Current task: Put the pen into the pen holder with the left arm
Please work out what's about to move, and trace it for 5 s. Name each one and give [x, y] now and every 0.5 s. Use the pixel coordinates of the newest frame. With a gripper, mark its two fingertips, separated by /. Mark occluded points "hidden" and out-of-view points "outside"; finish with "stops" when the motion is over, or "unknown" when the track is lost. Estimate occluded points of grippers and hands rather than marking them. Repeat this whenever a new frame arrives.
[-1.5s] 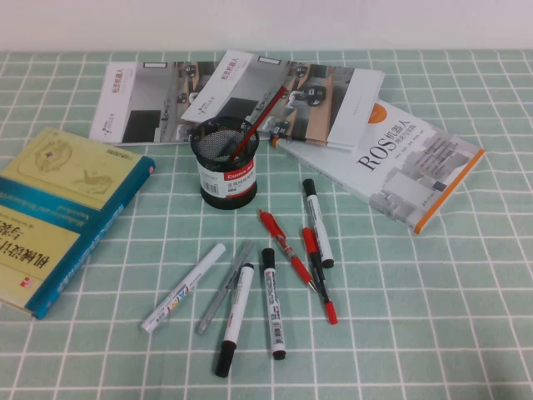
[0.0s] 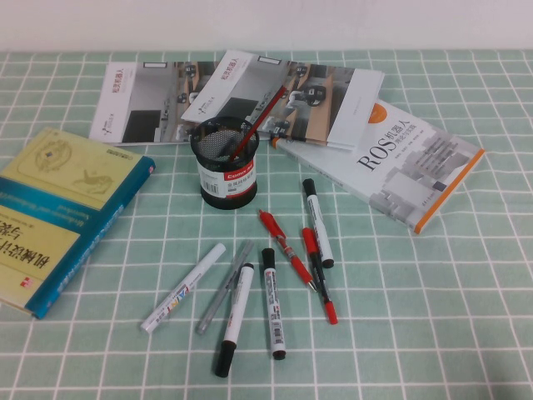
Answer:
white paint marker: [184, 288] [184, 288] [184, 288] [184, 288] [184, 288] [184, 288] [178, 266] [192, 217] [210, 162] [229, 108] [227, 137]
black robot gripper: outside outside outside [203, 282]/[167, 278] [208, 278]/[177, 274] [200, 289]/[180, 280] [190, 270]/[171, 262] [202, 223]/[185, 216] [220, 173]/[204, 165] [238, 122]/[223, 113] [239, 143]/[215, 126]

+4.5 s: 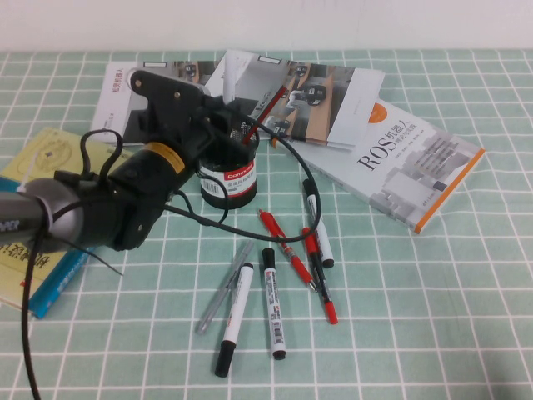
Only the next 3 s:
white paint marker: [229, 108] [227, 137] [217, 142] stops
black robot gripper: [238, 122]/[223, 113] [239, 143]/[215, 126] [197, 167]/[175, 124] [112, 257]/[97, 171] outside outside outside

